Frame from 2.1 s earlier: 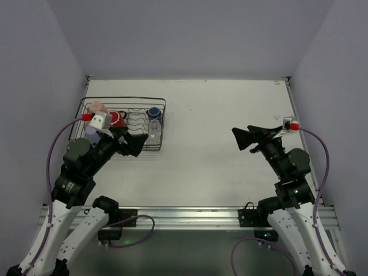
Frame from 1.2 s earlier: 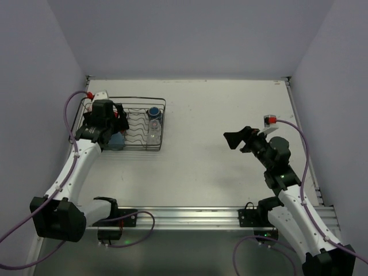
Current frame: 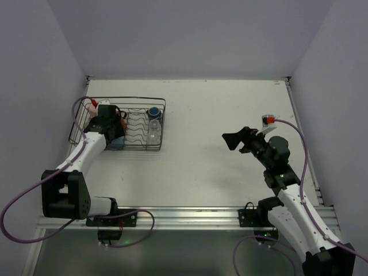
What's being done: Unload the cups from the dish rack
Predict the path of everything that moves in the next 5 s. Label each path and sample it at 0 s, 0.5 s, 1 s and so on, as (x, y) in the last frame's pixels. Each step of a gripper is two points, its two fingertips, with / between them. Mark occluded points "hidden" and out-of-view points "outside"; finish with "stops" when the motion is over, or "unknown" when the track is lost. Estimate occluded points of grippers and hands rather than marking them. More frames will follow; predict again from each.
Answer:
light blue cup: (116, 137) (113, 124) (147, 125) (174, 137) (183, 132) (200, 109) (210, 114) (214, 118) stops
robot's left gripper: (106, 136)/(118, 133) (102, 124)/(115, 120) (144, 127)/(152, 127) (167, 134)/(171, 138) (168, 132)/(176, 138) (135, 135)/(154, 139) (135, 138)/(154, 143) (136, 138)/(154, 144) (134, 137)/(153, 142) (116, 137)/(137, 135) (85, 135)/(105, 124)
robot's right gripper: (223, 134)/(236, 134) (220, 136)/(232, 136) (203, 137)/(208, 134) (183, 142)/(186, 138) (184, 135)/(184, 135) (197, 106)/(197, 106) (207, 120)/(208, 120) (208, 122)/(209, 122) (205, 121)/(212, 118) (201, 119)/(218, 115) (200, 122)/(215, 118)

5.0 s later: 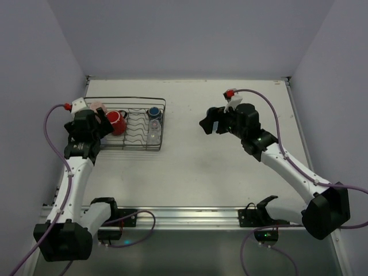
lavender cup: (95, 136) (95, 136) (95, 136) (96, 124) (138, 124) (165, 133) (179, 127) (200, 111) (219, 98) (216, 104) (215, 110)
robot's left gripper: (86, 134)/(106, 124) (84, 139)/(102, 129) (88, 136)/(97, 131) (89, 124)/(101, 118) (128, 120)/(137, 119) (157, 130)/(161, 132) (161, 132)/(169, 137) (133, 131)/(151, 137) (130, 137)/(149, 142) stops
robot's right gripper: (200, 122)/(216, 119) (196, 125)/(210, 121) (194, 128)/(207, 124) (194, 128)/(206, 124) (185, 131)/(190, 127) (175, 136)/(178, 134) (179, 132)/(179, 132) (205, 88)/(206, 88) (211, 103)/(212, 103) (210, 107)/(210, 107) (208, 112)/(209, 111)

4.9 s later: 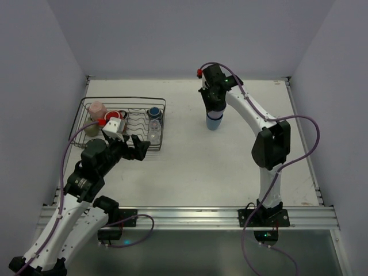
red mug with black handle: (116, 122) (116, 122) (116, 122) hidden hidden (116, 122) (116, 123) (117, 115) (150, 127) (160, 132) (165, 133)
robot's left gripper: (131, 137)/(150, 142) (131, 137)/(149, 142) (122, 135)/(143, 136) (110, 125)/(130, 118) (104, 121)/(122, 114) (105, 123)/(123, 117) (106, 123)/(123, 118) (103, 116)/(120, 109) (140, 126)/(149, 124) (156, 133)/(159, 131) (160, 134)/(162, 132)
robot's right gripper: (209, 111)/(209, 111) (206, 113)/(210, 111) (202, 111)/(217, 107) (203, 136)/(217, 131) (198, 134)/(211, 128) (194, 138)/(207, 131) (192, 140)/(205, 133) (187, 137)/(198, 131) (178, 141)/(184, 136) (170, 143)/(174, 139) (163, 139)/(163, 139)

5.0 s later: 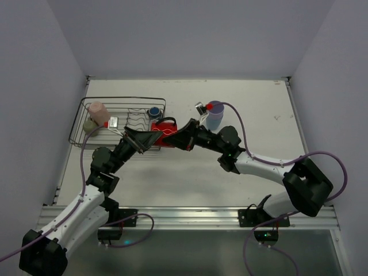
red mug with black handle: (164, 133) (186, 126) (232, 105) (251, 113) (245, 119) stops
robot's left gripper: (160, 134)/(162, 132) (149, 127)/(159, 129) (131, 139)/(148, 146) (130, 141)/(148, 148) (130, 141)/(148, 148) (124, 138)/(143, 141) (106, 112)/(128, 106) (91, 116)/(109, 106) (88, 116)/(104, 107) (91, 115)/(108, 106) (93, 112)/(106, 105)
robot's right gripper: (163, 139)/(163, 139) (177, 135)/(177, 134) (239, 100)/(240, 101) (241, 112)/(242, 113) (237, 118)/(239, 118) (235, 107)/(244, 109) (226, 126)/(235, 127) (220, 128)/(229, 126) (216, 131)/(224, 129) (213, 133)/(222, 131) (212, 134)/(221, 132)

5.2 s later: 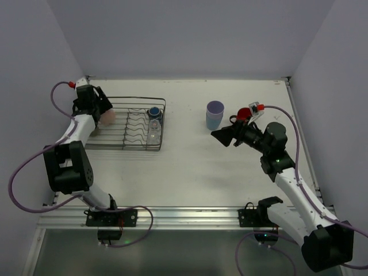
pink mug: (103, 112) (116, 114) (148, 122) (174, 128) (186, 132) (195, 135) (206, 140) (195, 135) (185, 131) stops
robot's left gripper: (94, 111)/(107, 103) (103, 116)/(115, 107) (144, 121)/(152, 116) (169, 126)/(175, 124) (179, 126)/(184, 124) (167, 126)/(179, 130) (129, 133)/(149, 137) (120, 136)/(142, 140) (116, 136)/(138, 138) (117, 134)/(139, 134) (101, 120)/(121, 111)
robot's right gripper: (212, 132)/(221, 129) (200, 131)/(206, 128) (184, 131)/(188, 130) (183, 130)/(187, 131) (187, 131)/(186, 131) (191, 138)/(192, 138) (201, 145)/(202, 145) (180, 136)/(181, 135) (178, 136)/(181, 134) (180, 130)/(193, 123) (193, 150)/(204, 143)

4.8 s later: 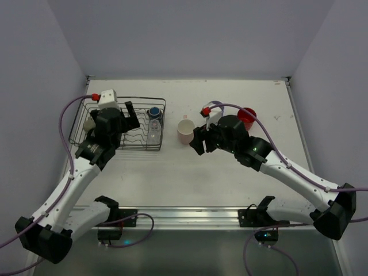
small olive-grey mug: (90, 128) hidden hidden hidden hidden hidden (139, 117) (155, 122) (167, 126) (175, 131) hidden
robot's left gripper: (112, 120)/(134, 114) (88, 126)/(104, 114) (85, 132)/(99, 120) (83, 131)/(95, 120) (85, 128)/(94, 120) (92, 115)/(101, 106) (132, 118)/(139, 112) (152, 127)/(154, 123) (163, 128)/(164, 125) (154, 122)/(164, 123) (132, 134)/(151, 139)
robot's right gripper: (190, 143)/(202, 136) (192, 147)/(202, 140) (189, 149)/(199, 141) (187, 152)/(197, 144) (186, 153)/(195, 145) (186, 149)/(195, 142) (177, 138)/(184, 135) (164, 135)/(170, 132) (162, 132)/(163, 131) (179, 141)/(180, 140) (202, 156)/(204, 156)

